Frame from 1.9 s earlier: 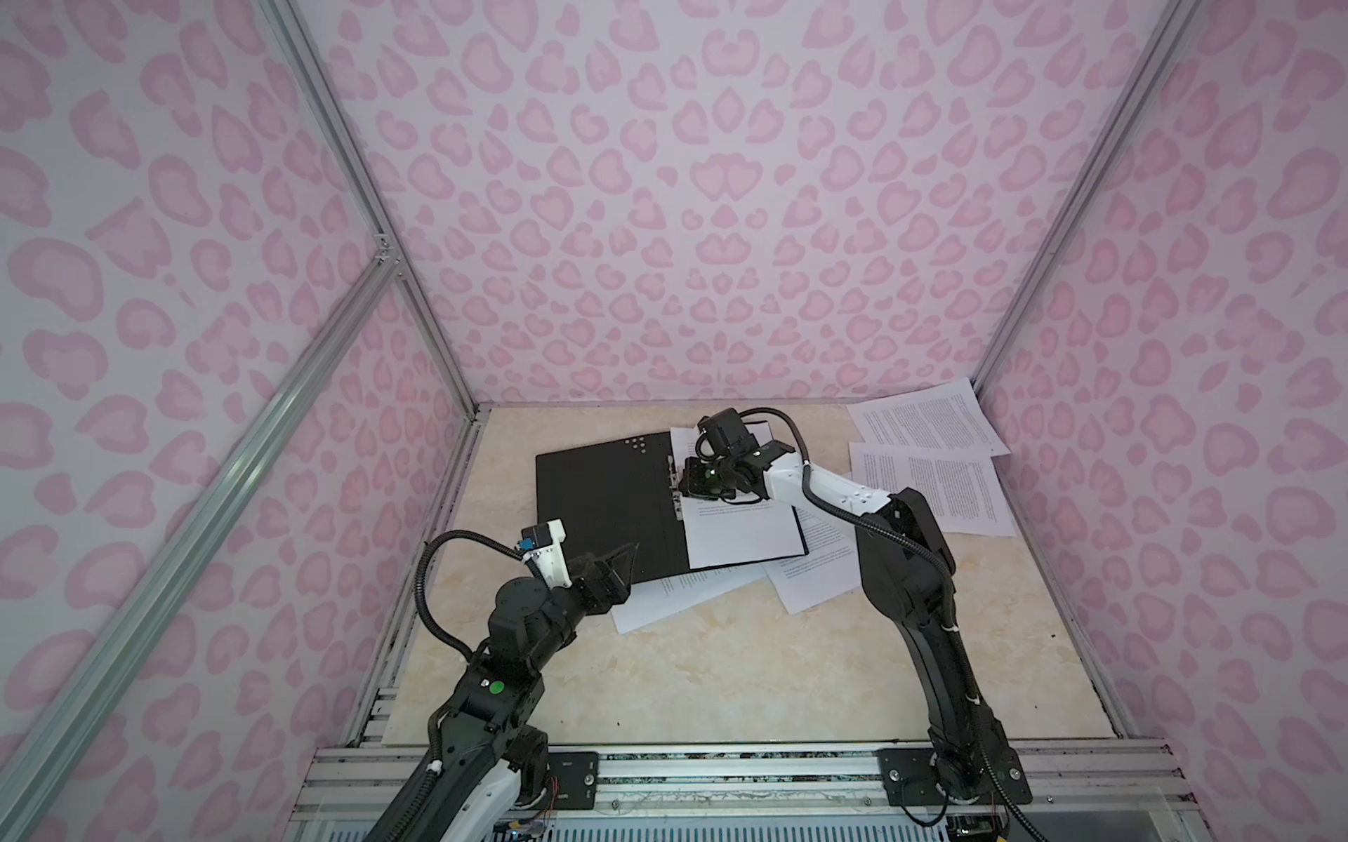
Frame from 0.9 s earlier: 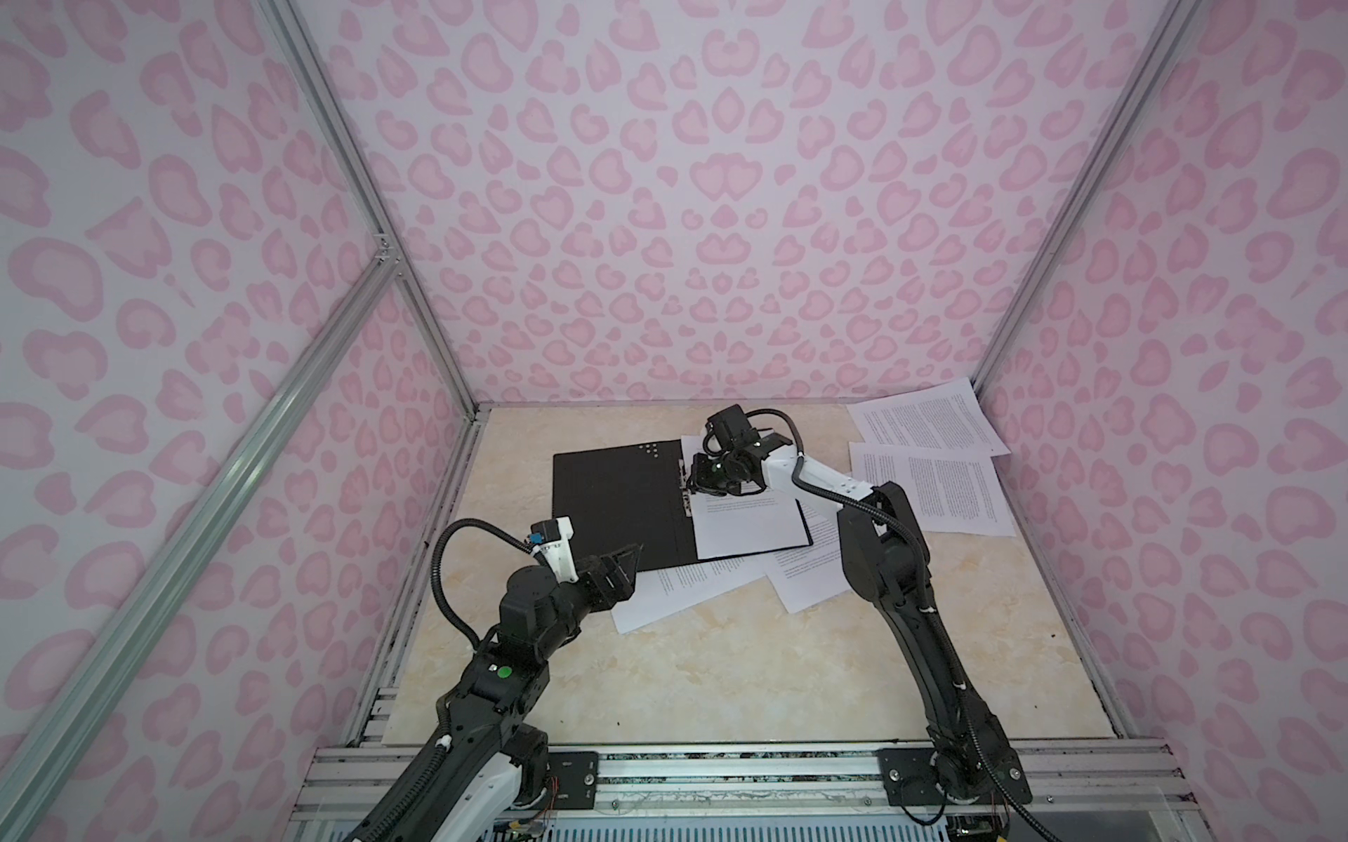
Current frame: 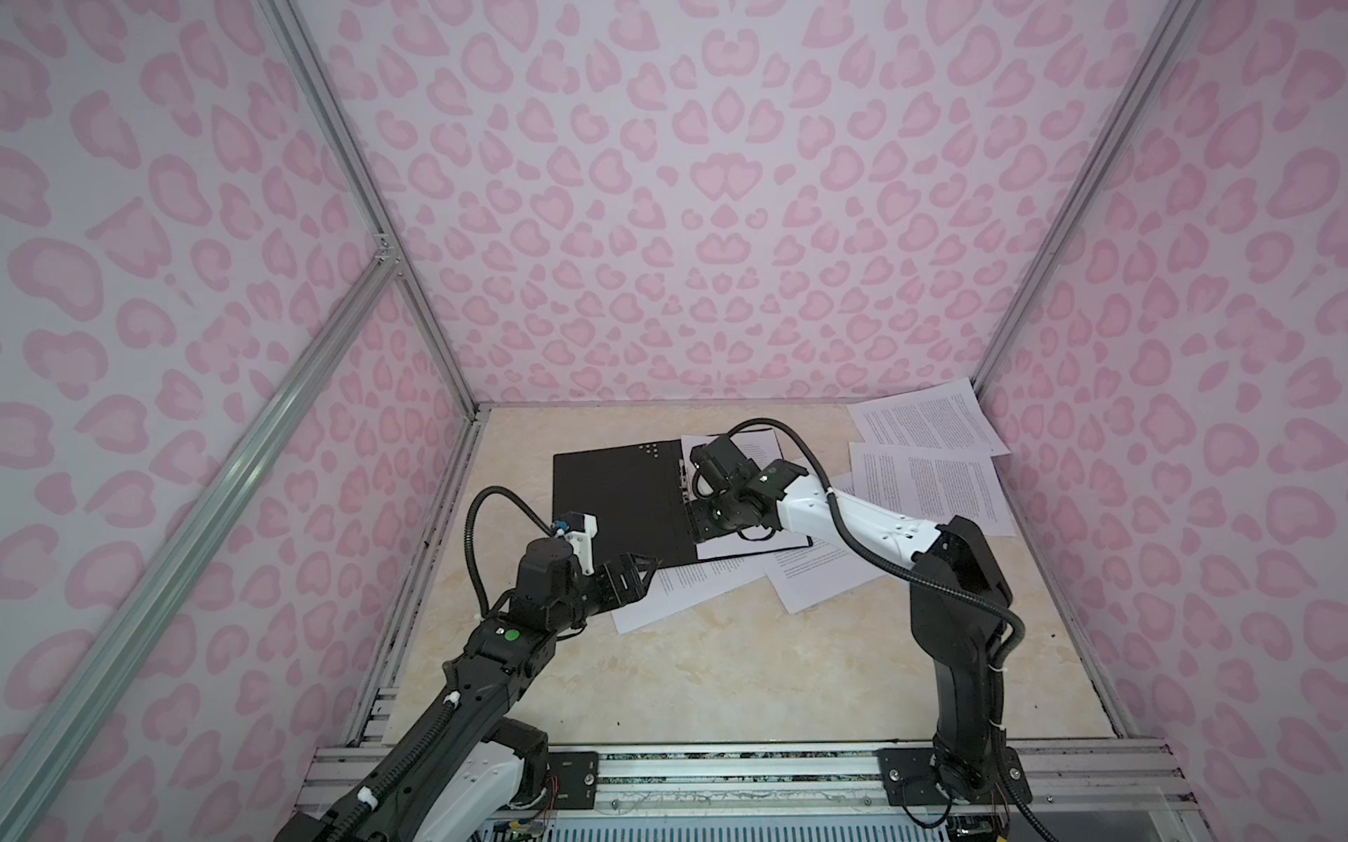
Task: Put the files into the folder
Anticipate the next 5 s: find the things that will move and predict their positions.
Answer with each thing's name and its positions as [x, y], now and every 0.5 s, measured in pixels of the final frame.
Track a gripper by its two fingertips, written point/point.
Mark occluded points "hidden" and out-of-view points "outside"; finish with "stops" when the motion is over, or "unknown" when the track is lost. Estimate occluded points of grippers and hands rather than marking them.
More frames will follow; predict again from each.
printed white paper sheet: [682, 566] [678, 565] [676, 563] [675, 561] [673, 561] [672, 561] [669, 556] [662, 547] [660, 533] [674, 515] [689, 497]
robot's left gripper: [616, 574]/[656, 561] [611, 646]/[648, 621] [620, 627]/[651, 601] [621, 620]/[649, 592] [617, 612]/[645, 584] [625, 605]/[634, 594] [631, 580]/[631, 579] [630, 558]/[630, 558] [630, 494]/[631, 493] [663, 383]/[663, 382] [665, 423]/[666, 422]
robot's right gripper: [686, 527]/[718, 517] [701, 595]/[729, 586] [699, 590]/[725, 581] [693, 584]/[717, 577] [692, 583]/[716, 577] [694, 583]/[718, 577] [743, 560]/[772, 556] [786, 540]/[817, 543] [797, 537]/[829, 543] [793, 541]/[828, 547] [782, 538]/[825, 546]

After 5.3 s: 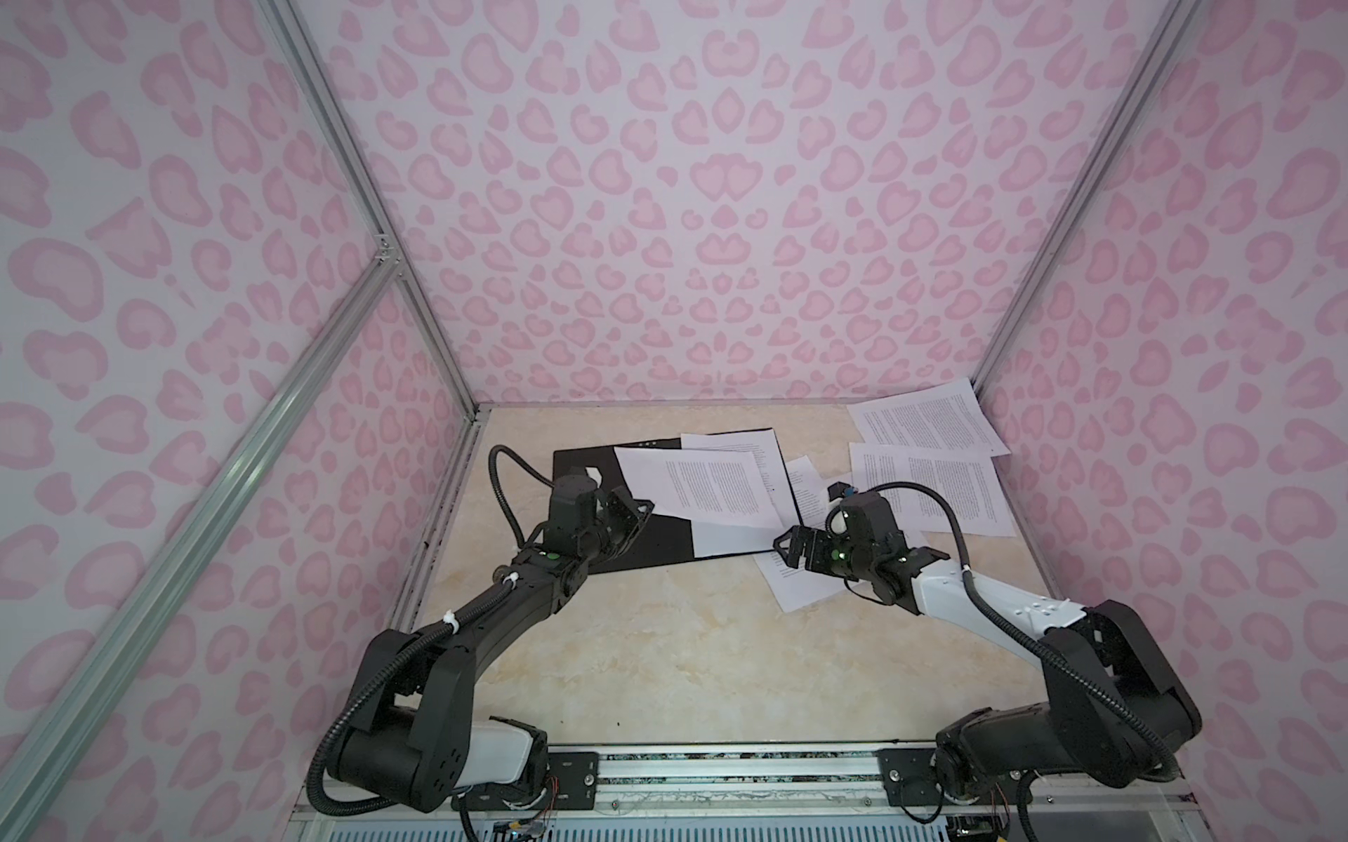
printed white paper sheet: [697, 486] [698, 493] [699, 500] [701, 503] [704, 505] [706, 507] [726, 487] [753, 474] [767, 485] [757, 482] [747, 479]
robot's left gripper: [653, 504]/[653, 503] [647, 533]/[648, 532] [651, 533]/[651, 532] [653, 534]/[654, 533] [654, 536]/[654, 535] [653, 537]/[654, 534] [631, 536]/[651, 504] [606, 531]/[631, 502] [597, 563]/[632, 536] [603, 569]/[639, 542] [607, 570]/[642, 543]
robot's right gripper: [774, 543]/[814, 552] [742, 561]/[777, 575] [699, 547]/[722, 569] [692, 528]/[700, 545] [697, 533]/[700, 544] [706, 533]/[707, 534] [720, 502]/[721, 503] [771, 475]/[772, 476] [809, 488]/[811, 487] [791, 490]/[792, 489] [782, 479]/[790, 472]

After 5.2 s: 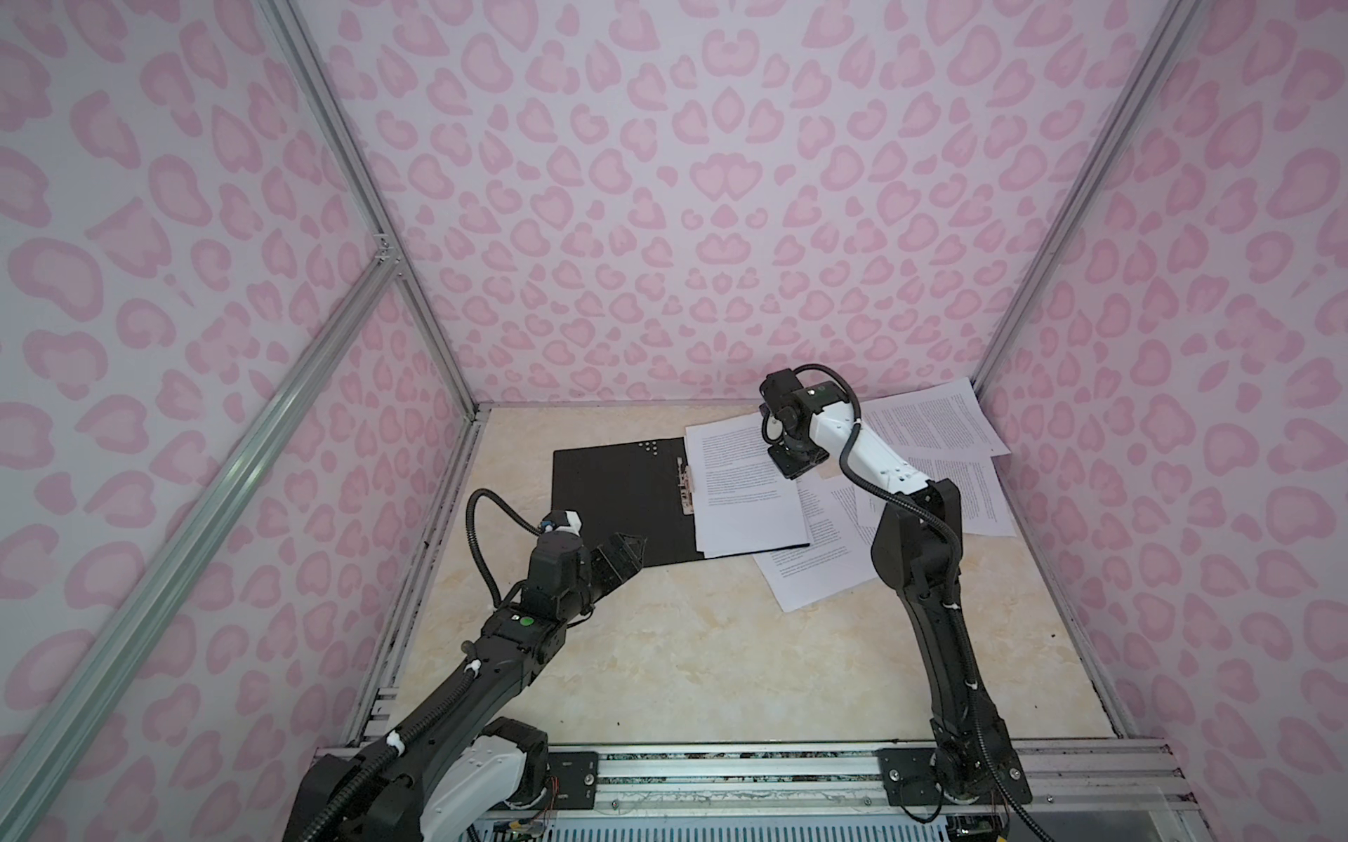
open black folder: [680, 497] [680, 497] [680, 498] [679, 501] [671, 513] [654, 542] [626, 594] stops
printed white paper sheet: [744, 478] [745, 494] [746, 495] [744, 497] [734, 507] [720, 535] [699, 585] stops
robot's left gripper: [606, 566]/[641, 540] [601, 556]/[636, 532] [603, 560]/[639, 536] [604, 561]/[640, 536] [602, 560]/[638, 535] [590, 557]/[628, 532] [586, 559]/[624, 533] [587, 557]/[625, 532] [600, 582]/[640, 563] [620, 647]/[662, 630] [634, 640]/[674, 624]
robot's right gripper: [791, 472]/[806, 462] [718, 479]/[735, 470] [685, 486]/[701, 483] [682, 485]/[690, 484] [675, 492]/[678, 491] [654, 528]/[657, 529] [634, 574]/[638, 575] [624, 557]/[650, 560] [727, 581]/[765, 575] [736, 594]/[766, 591] [732, 591]/[760, 590]

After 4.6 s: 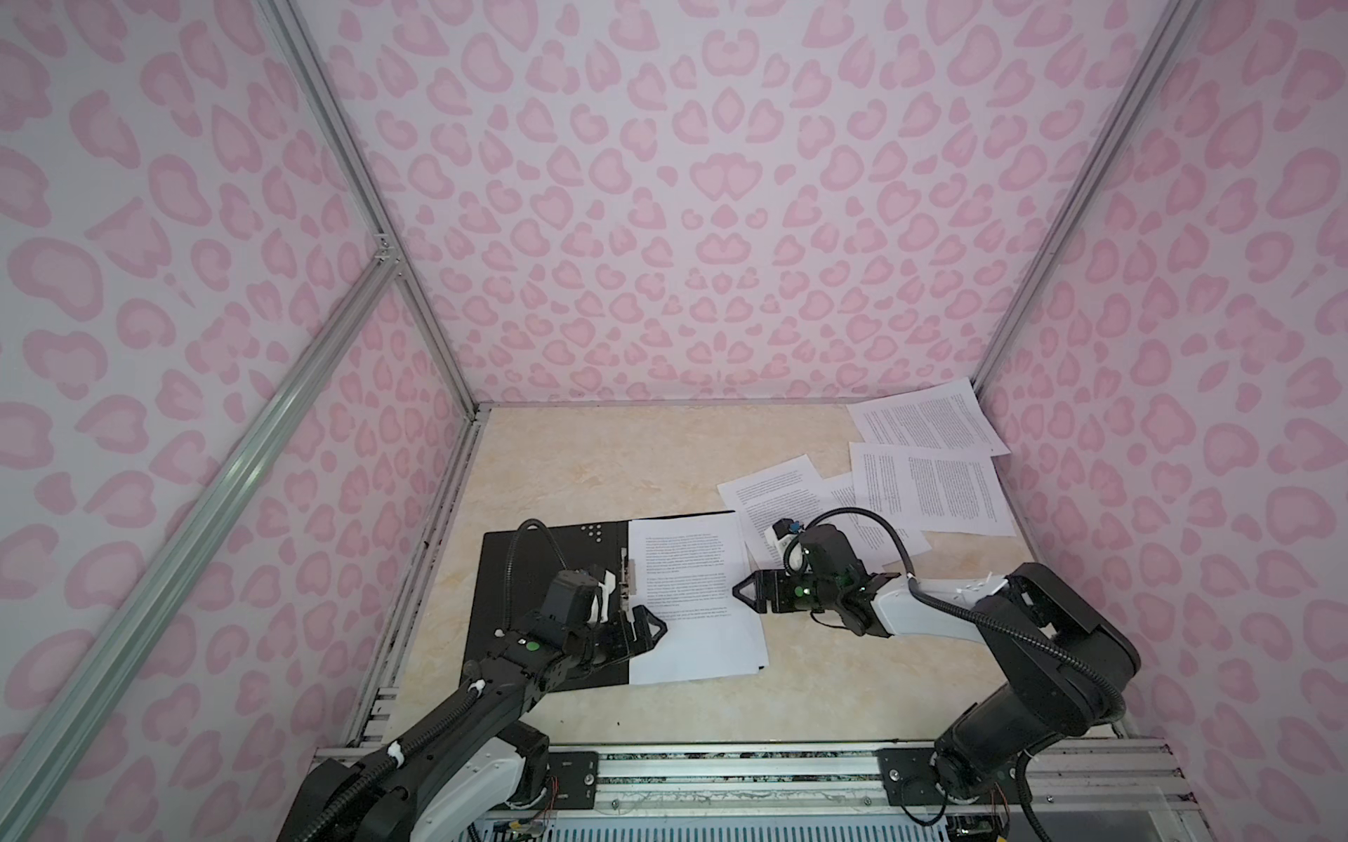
robot's left gripper: [624, 646]/[665, 629] [635, 639]/[675, 623] [641, 635]/[680, 620] [643, 633]/[682, 618] [645, 632]/[683, 617] [646, 630]/[684, 615] [646, 630]/[684, 615] [649, 628]/[686, 613] [648, 628]/[685, 613] [621, 611]/[665, 598] [586, 608]/[636, 595]
robot's right gripper: [734, 592]/[763, 591] [731, 590]/[758, 590] [731, 591]/[756, 592] [731, 595]/[754, 596] [734, 593]/[753, 595] [731, 592]/[744, 596] [728, 594]/[741, 595] [727, 600]/[736, 601] [736, 599]/[737, 599] [745, 589]/[746, 589] [734, 588]/[735, 588]

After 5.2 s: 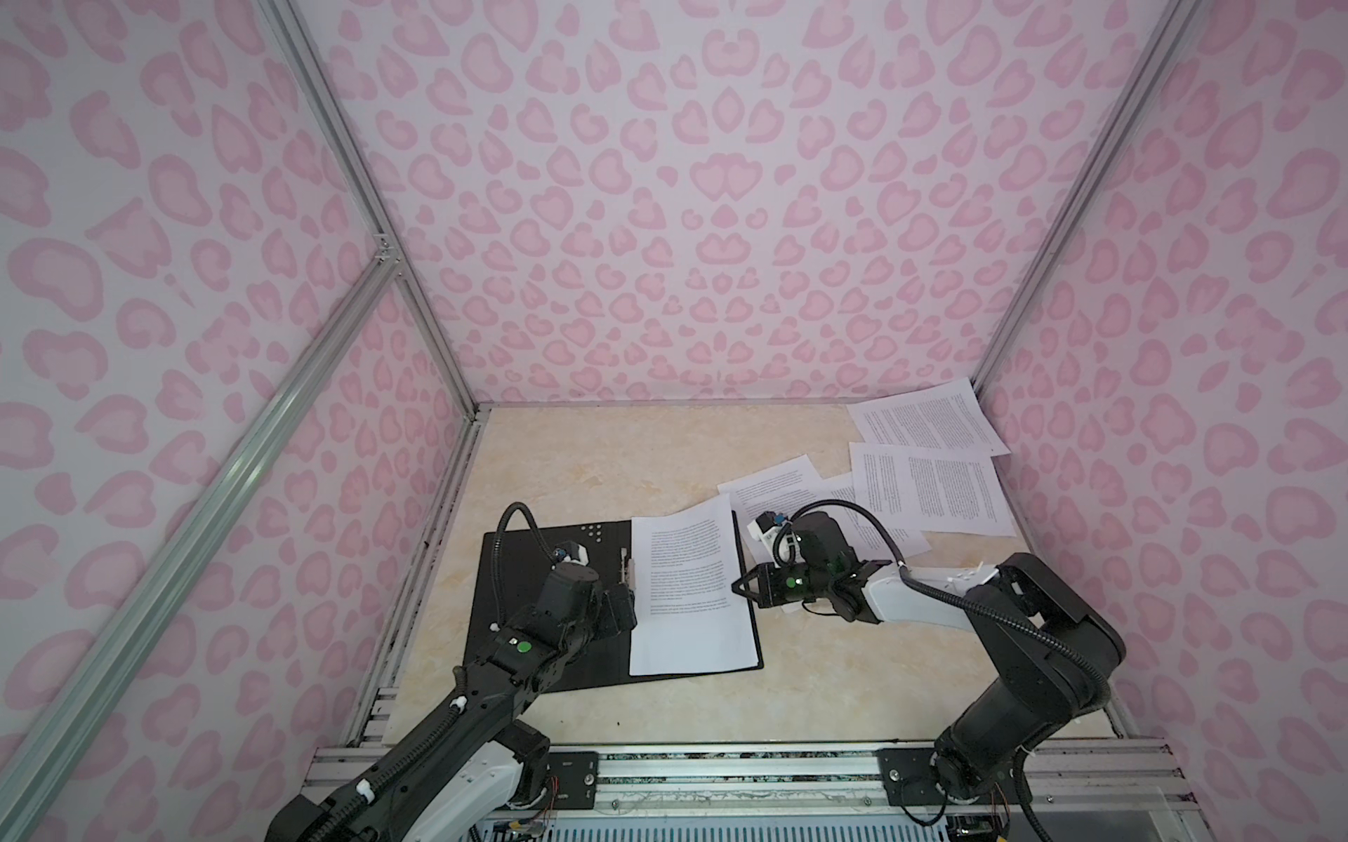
robot's left gripper: [582, 607]/[632, 595] [580, 607]/[631, 594] [580, 608]/[631, 595] [580, 608]/[631, 595] [581, 607]/[631, 594] [682, 590]/[723, 583] [764, 597]/[804, 577] [776, 595]/[811, 568] [785, 583]/[813, 555] [807, 554]/[808, 554] [825, 519]/[825, 518]
robot's right gripper: [732, 588]/[733, 588] [728, 589]/[729, 589] [727, 589]/[728, 588] [729, 586]/[742, 584] [741, 575]/[779, 569] [811, 554]/[854, 563] [812, 553]/[852, 567] [809, 555]/[847, 570] [809, 550]/[846, 567] [822, 546]/[860, 562] [846, 542]/[888, 559]

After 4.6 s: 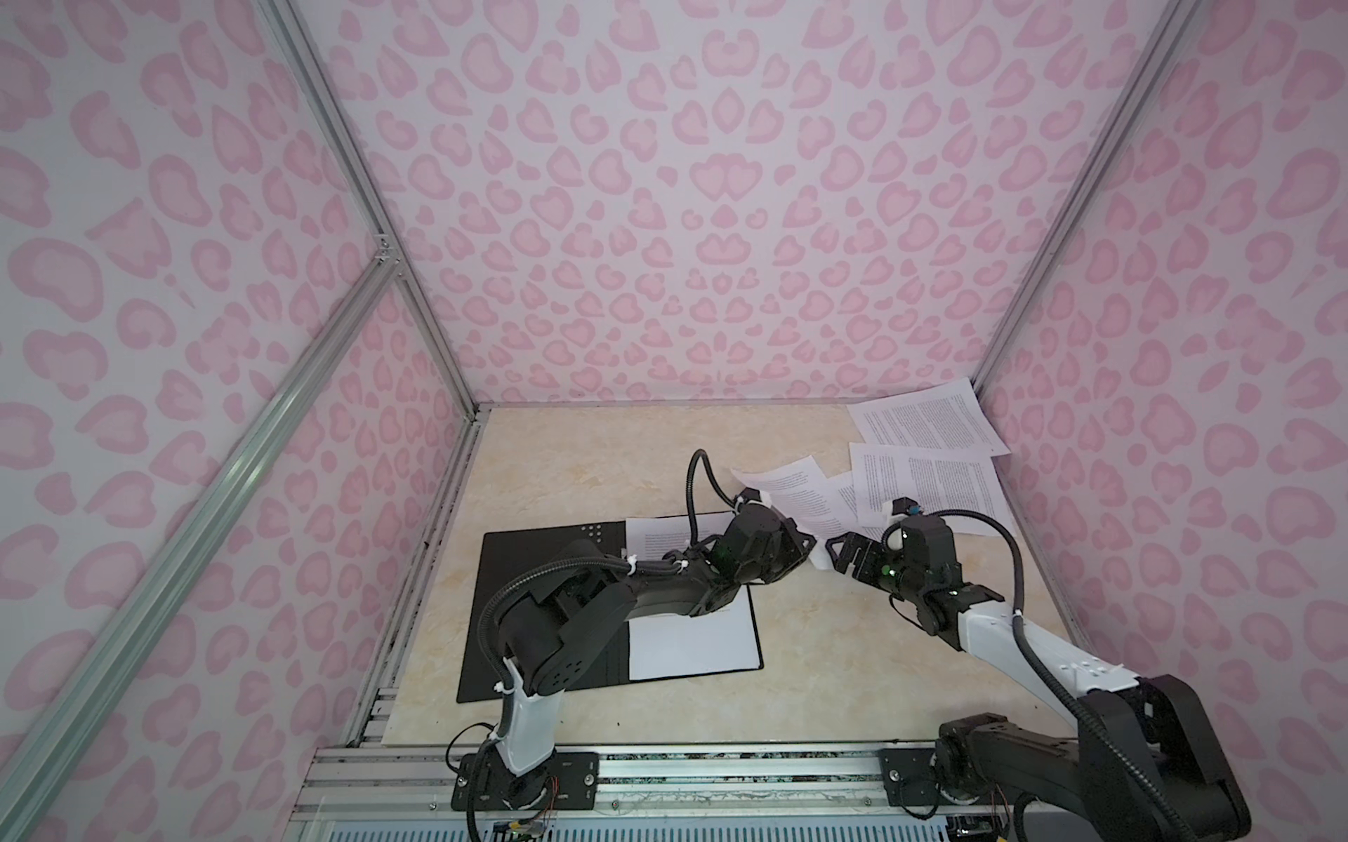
printed white paper sheet: [800, 512] [800, 501] [802, 521] [791, 512] [712, 521] [659, 546] [642, 564] [639, 565] [637, 566] [658, 560] [685, 551]
robot's left gripper: [816, 540]/[816, 540] [824, 522]/[826, 521] [815, 556]/[820, 553] [823, 540]/[824, 540] [703, 564]/[704, 564] [622, 625]/[623, 624] [613, 635]/[614, 635] [612, 636]/[613, 635] [613, 635]/[614, 635] [611, 633]/[616, 631] [604, 580]/[646, 567]
robot's right gripper: [828, 543]/[868, 559] [847, 542]/[889, 558] [839, 549]/[881, 566] [839, 548]/[880, 564] [824, 546]/[862, 556] [774, 561]/[813, 560] [704, 570]/[742, 557] [669, 556]/[703, 545] [660, 559]/[679, 555] [668, 559]/[669, 559] [708, 551]/[709, 551]

